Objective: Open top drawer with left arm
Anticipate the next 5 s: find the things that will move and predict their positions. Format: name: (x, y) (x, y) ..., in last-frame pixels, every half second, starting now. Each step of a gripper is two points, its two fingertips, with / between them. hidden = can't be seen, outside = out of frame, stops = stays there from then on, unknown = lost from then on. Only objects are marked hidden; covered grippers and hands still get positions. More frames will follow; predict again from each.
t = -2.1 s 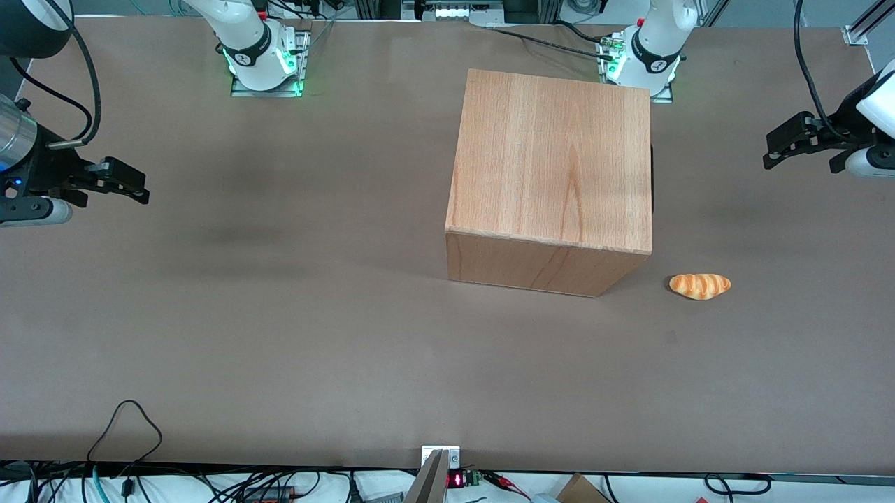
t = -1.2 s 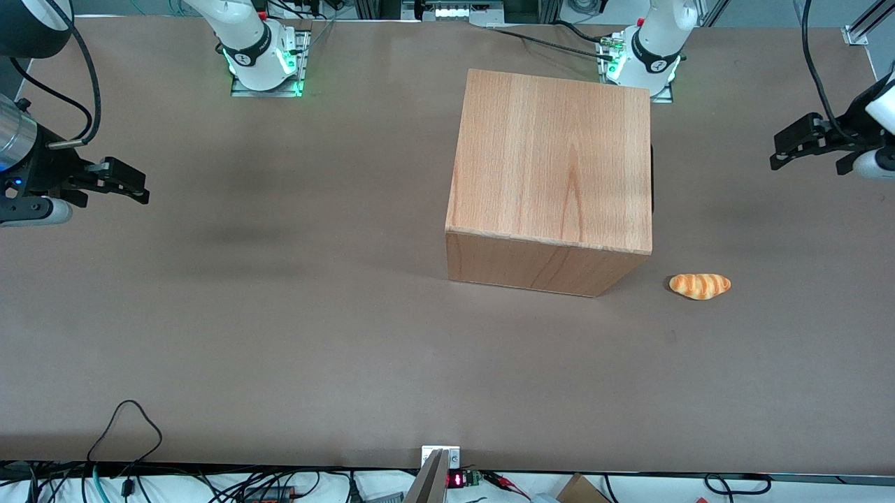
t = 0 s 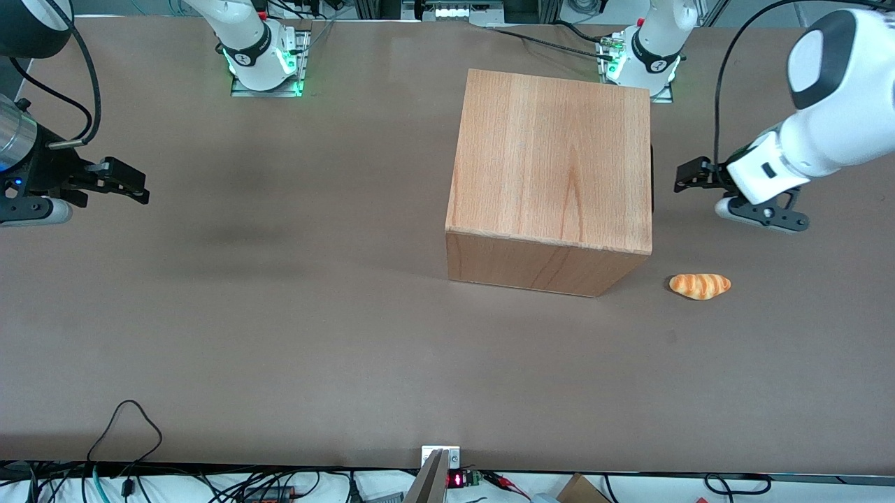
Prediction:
wooden top drawer with black handle: (575, 184) (575, 184) (575, 184) (575, 184) (575, 184) (575, 184) (575, 184) (575, 184) (584, 185) (607, 187) (633, 188)
right black gripper: (675, 190)/(677, 176) (668, 188)/(671, 175) (660, 185)/(665, 174) (654, 183)/(659, 173) (653, 184)/(656, 173) (652, 184)/(653, 173) (650, 184)/(652, 174) (650, 184)/(652, 176) (656, 187)/(657, 177) (677, 189)/(678, 179) (704, 191)/(705, 181)

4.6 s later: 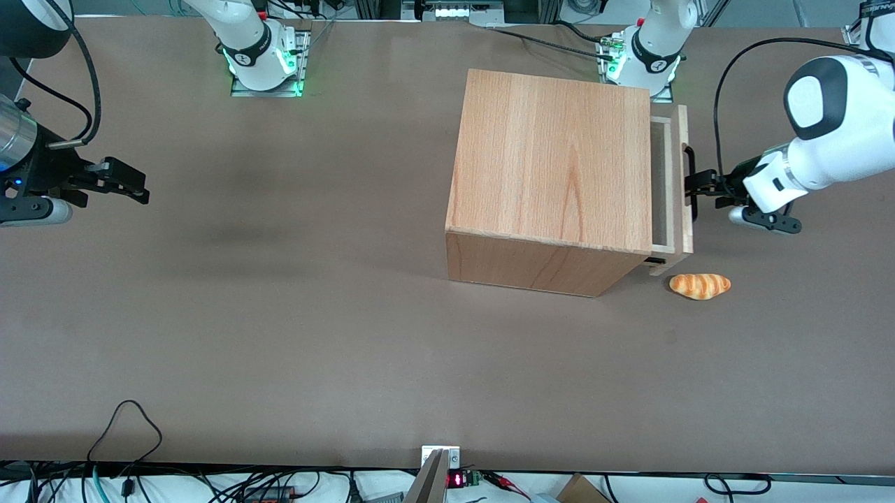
wooden top drawer with black handle: (614, 187) (641, 189) (660, 190) (668, 191) (676, 192) stops
right black gripper: (684, 190)/(685, 180) (711, 191)/(713, 182) (736, 191)/(738, 183) (757, 191)/(760, 182) (777, 190)/(781, 181) (794, 188)/(798, 177) (807, 183)/(812, 169) (809, 174)/(815, 157) (790, 163)/(795, 142) (778, 155)/(783, 133) (777, 162)/(781, 139)

